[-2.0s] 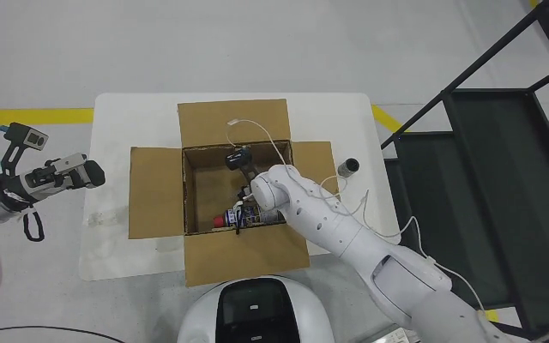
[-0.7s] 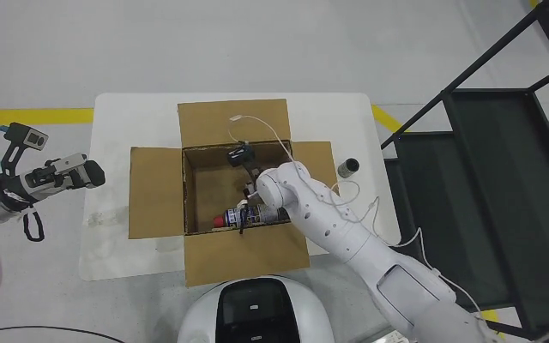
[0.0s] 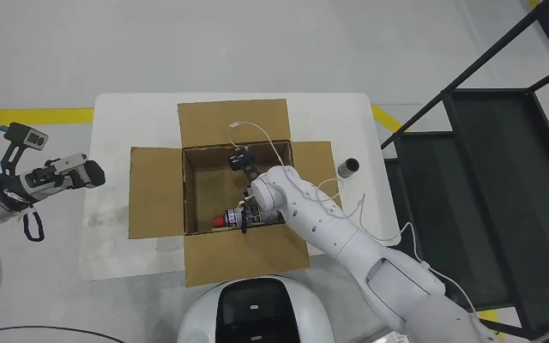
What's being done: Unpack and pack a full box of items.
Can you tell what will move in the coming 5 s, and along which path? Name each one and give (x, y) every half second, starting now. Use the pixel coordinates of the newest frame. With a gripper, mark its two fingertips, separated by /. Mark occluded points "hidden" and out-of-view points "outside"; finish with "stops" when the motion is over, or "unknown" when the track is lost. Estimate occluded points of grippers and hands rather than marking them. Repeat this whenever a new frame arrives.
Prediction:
round silver metal flange: hidden hidden hidden (252, 183) (255, 182) (255, 182) (287, 174) (341, 185) (363, 195) stops
robot's right gripper: (250, 190)/(253, 189) (249, 192)/(254, 189) (246, 185)/(248, 184) (249, 182)/(252, 181) (250, 182)/(253, 180) (250, 182)/(253, 180) (269, 171)/(272, 168) (342, 184)/(345, 183) (360, 199)/(362, 199) (361, 189)/(363, 189) (360, 188)/(365, 189)

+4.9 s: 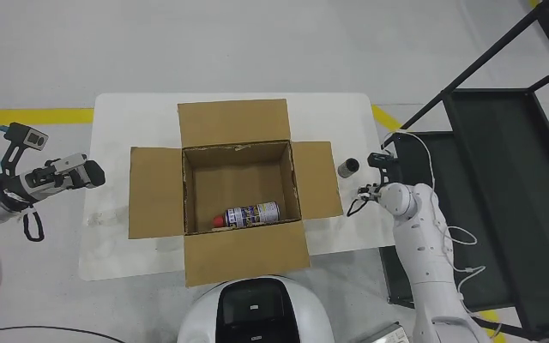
blue spray can with red cap: (248, 216) (248, 216) (248, 216) (248, 216) (248, 216) (248, 216) (248, 216) (248, 216) (247, 214) (244, 210) (242, 206)
robot's right gripper: (361, 189)/(363, 189) (357, 175)/(392, 182) (323, 169)/(366, 146) (261, 191)/(283, 145) (260, 192)/(281, 146) (243, 210)/(252, 165) (242, 221)/(248, 179) (241, 222)/(247, 181) (240, 220)/(245, 183) (234, 197)/(238, 172) (240, 194)/(241, 184)

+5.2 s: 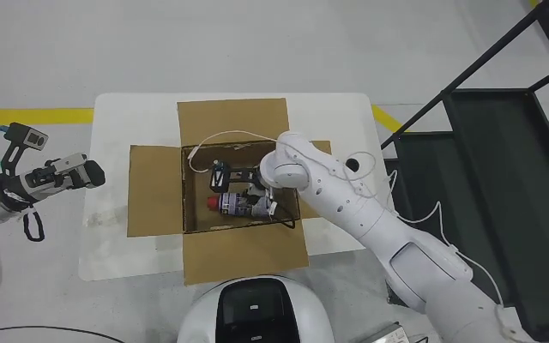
blue spray can with red cap: (241, 205) (241, 214) (241, 217) (242, 205) (239, 196) (235, 187) (234, 181) (234, 178) (233, 175) (255, 163) (306, 157)
robot's right gripper: (241, 209)/(244, 177) (243, 226)/(245, 181) (241, 231)/(243, 188) (238, 220)/(242, 189) (233, 196)/(236, 180) (224, 193)/(227, 175) (230, 189)/(234, 169) (229, 189)/(233, 168) (229, 189)/(233, 168) (240, 187)/(244, 166) (307, 167)/(317, 147)

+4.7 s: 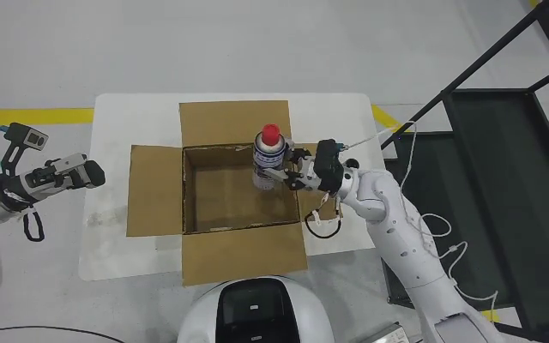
blue spray can with red cap: (269, 157) (331, 158) (333, 159) (349, 168) (375, 192) (378, 209) (373, 212) (371, 211) (372, 217) (373, 223) (374, 224)
robot's right gripper: (263, 172)/(269, 150) (323, 171)/(334, 152) (324, 173)/(335, 154) (341, 177)/(352, 159) (367, 206)/(381, 190) (370, 214)/(384, 203) (365, 217)/(378, 207) (361, 217)/(378, 205) (361, 234)/(394, 212) (367, 243)/(398, 220) (355, 236)/(384, 213)

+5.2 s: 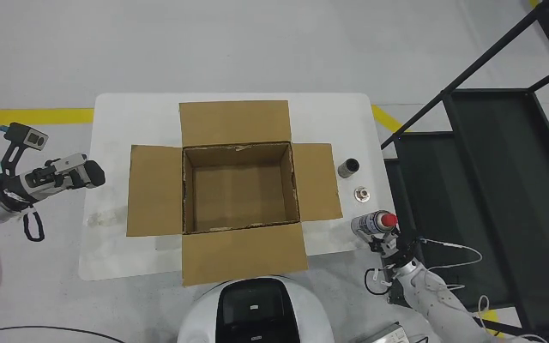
blue spray can with red cap: (374, 224) (382, 210) (372, 193) (347, 178) (338, 176) (306, 184) (264, 194) (253, 193) (245, 207) (239, 215) (239, 215)
robot's right gripper: (355, 233)/(383, 211) (360, 218)/(374, 206) (366, 197)/(382, 177) (325, 190)/(340, 165) (325, 190)/(339, 165) (290, 211)/(294, 180) (262, 209)/(258, 182) (256, 211)/(252, 187) (252, 218)/(248, 196) (249, 229)/(240, 181) (260, 206)/(263, 149)

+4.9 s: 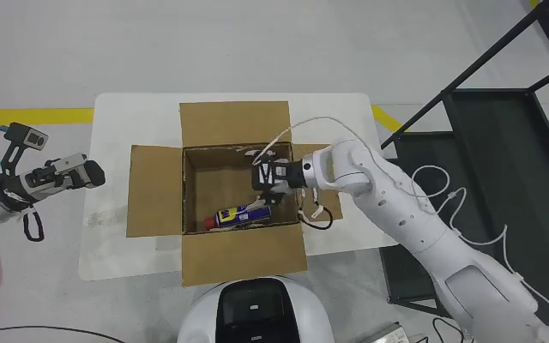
round silver metal flange: hidden hidden hidden hidden (362, 195) (362, 194) (361, 193) (360, 191) (365, 182) (350, 172) (306, 166)
robot's right gripper: (249, 214)/(247, 157) (320, 208)/(336, 159) (326, 211)/(342, 161) (361, 198)/(387, 166) (353, 206)/(377, 179) (350, 200)/(370, 183) (357, 196)/(362, 191) (358, 192)/(359, 191) (364, 189)/(365, 189) (359, 167)/(360, 166) (305, 170)/(305, 169)

